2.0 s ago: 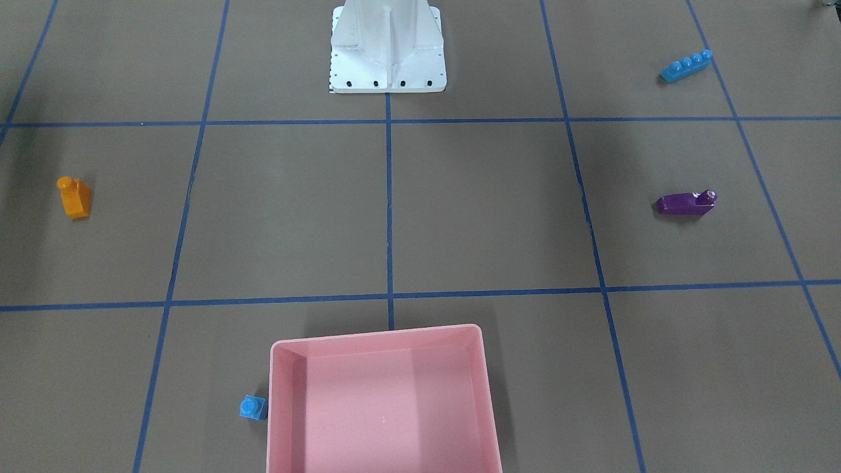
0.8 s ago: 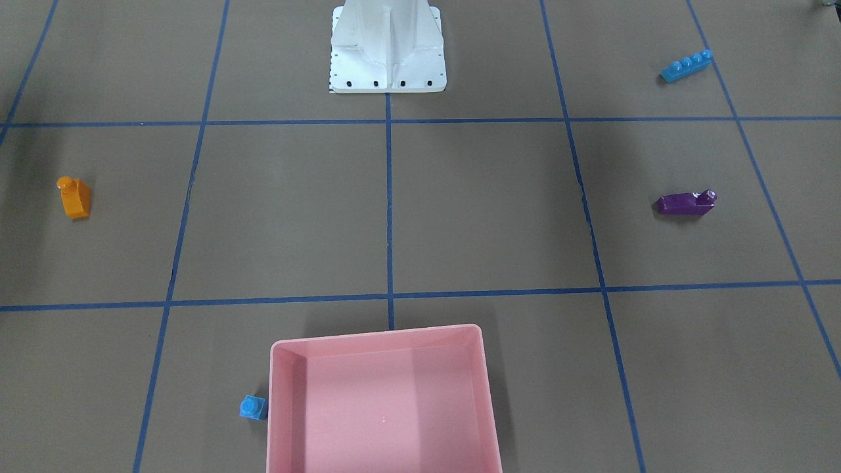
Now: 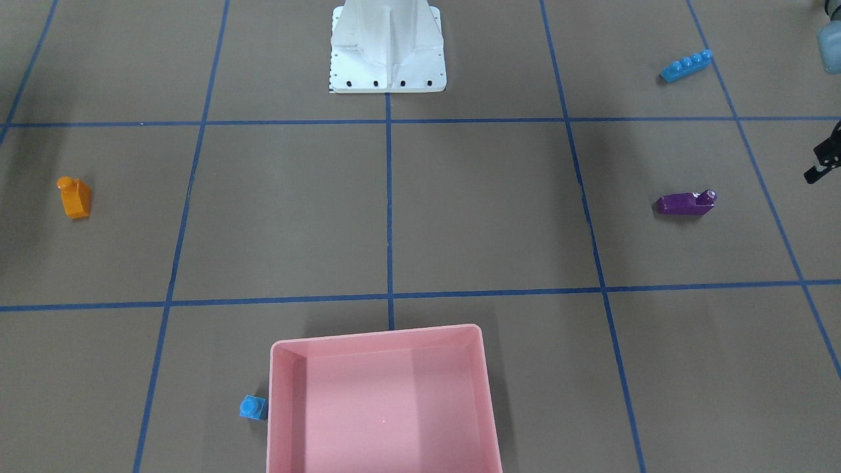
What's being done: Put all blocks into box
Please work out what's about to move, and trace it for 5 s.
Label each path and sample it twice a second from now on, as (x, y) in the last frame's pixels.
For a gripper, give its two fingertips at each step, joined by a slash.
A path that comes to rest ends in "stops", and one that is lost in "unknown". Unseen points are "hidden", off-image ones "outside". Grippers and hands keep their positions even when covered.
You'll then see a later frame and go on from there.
robot's left gripper: outside/(809, 180) outside/(795, 186) (838, 198)/(789, 187) (833, 198)/(785, 186) (828, 196)/(779, 184) (792, 189)/(747, 176) (753, 171)/(713, 153) (732, 137)/(695, 114) (723, 109)/(691, 84) (718, 86)/(690, 59) (698, 78)/(673, 53)
robot's right gripper: outside outside outside outside outside outside outside outside outside (17, 237)/outside (54, 259)/(37, 261)

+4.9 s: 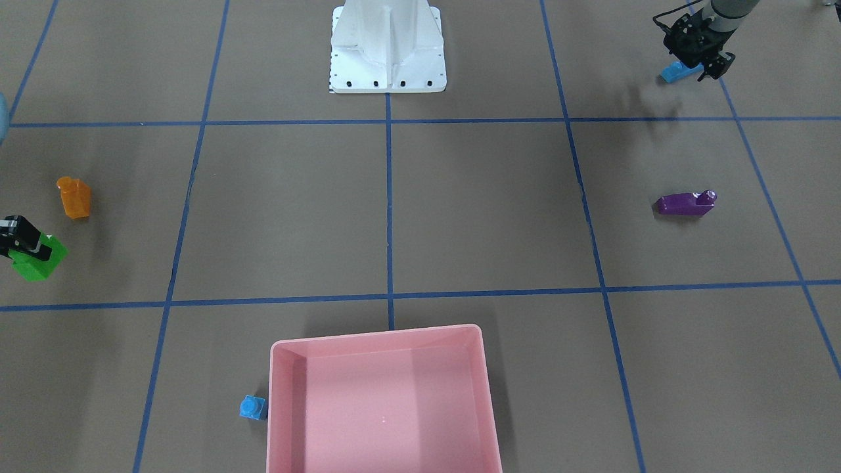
green block: (39, 258) (50, 265) (113, 304) (204, 360) (275, 391) (318, 387) stops
long blue block: (686, 66) (685, 66) (683, 66) (680, 67) (653, 95) (598, 189) (539, 288) (478, 386) (470, 406) (467, 417) (467, 417)
robot's left gripper: (699, 79)/(673, 53) (698, 74)/(674, 52) (690, 70)/(677, 57) (686, 69)/(677, 62) (650, 106)/(640, 97) (600, 195)/(586, 187) (550, 306)/(531, 299) (484, 377)/(463, 373) (466, 401)/(432, 394) (490, 402)/(422, 389) (548, 382)/(481, 372)
robot's right gripper: (50, 256)/(32, 258) (63, 265)/(45, 267) (99, 298)/(79, 299) (213, 358)/(190, 354) (294, 391)/(273, 381) (334, 383)/(302, 368) (332, 375)/(278, 354) (178, 349)/(127, 338) (59, 273)/(11, 272) (49, 224)/(5, 224) (87, 207)/(44, 210)

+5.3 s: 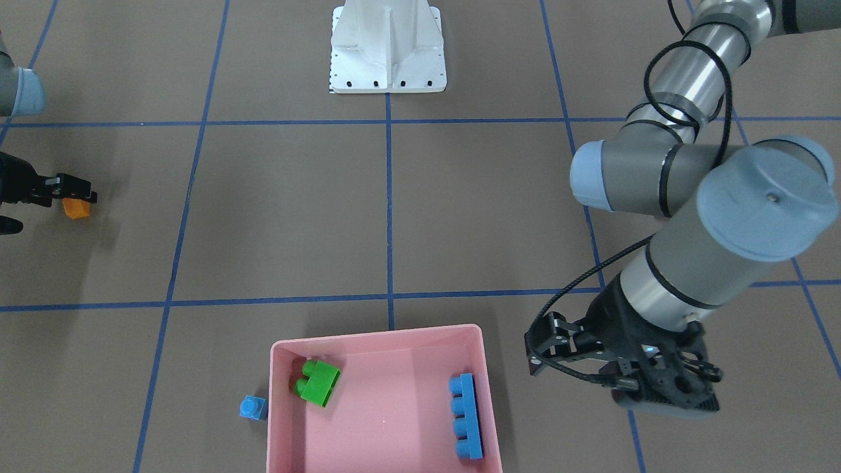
orange block: (75, 197) (85, 199) (115, 230) (186, 306) (276, 370) (347, 406) (392, 398) (402, 397) stops
purple block: hidden hidden (686, 204) (686, 204) (686, 204) (686, 204) (686, 204) (674, 222) (658, 246) (634, 274) (506, 368)
robot's left gripper: (597, 379)/(532, 368) (712, 361)/(653, 337) (767, 304)/(722, 268) (773, 256)/(735, 220) (737, 236)/(707, 200) (709, 216)/(688, 180) (705, 220)/(685, 186) (700, 215)/(689, 196) (685, 237)/(673, 224) (632, 281)/(611, 270) (505, 357)/(481, 350)
robot's right gripper: (97, 199)/(55, 203) (91, 191)/(71, 195) (126, 215)/(110, 217) (207, 312)/(186, 308) (316, 397)/(295, 388) (360, 401)/(328, 388) (363, 411)/(306, 389) (257, 445)/(198, 425) (182, 425)/(127, 411) (207, 411)/(153, 399) (235, 408)/(181, 399)

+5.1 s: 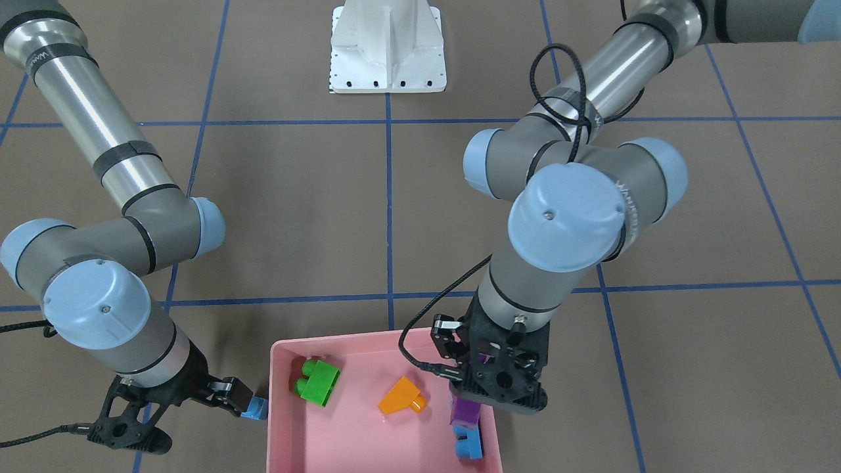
green block: (317, 382) (317, 382) (317, 382) (317, 382) (317, 382) (321, 380) (332, 376) stops
purple block: (469, 395) (456, 408) (442, 420) (432, 428) (432, 428) (434, 428) (445, 429) stops
small blue block: (254, 407) hidden hidden hidden (255, 401) hidden (250, 402) (250, 403) (247, 413) (242, 437) (278, 434)
pink box: (382, 407) (382, 407) (382, 407) (382, 407) (382, 407) (386, 407) (397, 407) stops
robot's left gripper: (485, 373)/(461, 366) (451, 396)/(429, 390) (460, 402)/(415, 391) (467, 402)/(408, 387) (466, 401)/(407, 387) (466, 401)/(407, 387) (466, 401)/(406, 387) (466, 402)/(406, 388) (508, 420)/(442, 402) (635, 374)/(570, 351) (706, 330)/(642, 307)
robot's right gripper: (239, 410)/(185, 401) (250, 412)/(196, 403) (256, 415)/(203, 406) (253, 418)/(202, 407) (248, 417)/(197, 405) (261, 415)/(209, 404) (276, 412)/(224, 402) (275, 409)/(232, 401) (258, 412)/(239, 408) (252, 441)/(231, 436) (314, 433)/(293, 426)

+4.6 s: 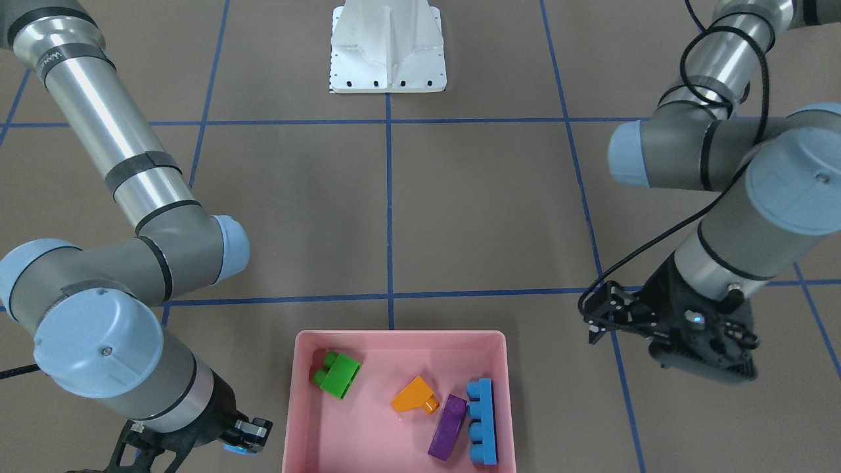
small blue block: (240, 441) (288, 432) (331, 423) stops
robot's left gripper: (660, 360)/(595, 338) (717, 326)/(653, 304) (774, 269)/(711, 251) (838, 213)/(778, 196) outside/(818, 166) outside/(822, 162) outside/(826, 166) outside outside stops
robot's right gripper: (259, 445)/(237, 439) (327, 427)/(304, 419) (320, 394)/(265, 379) (142, 316)/(85, 306) outside outside outside outside outside outside outside

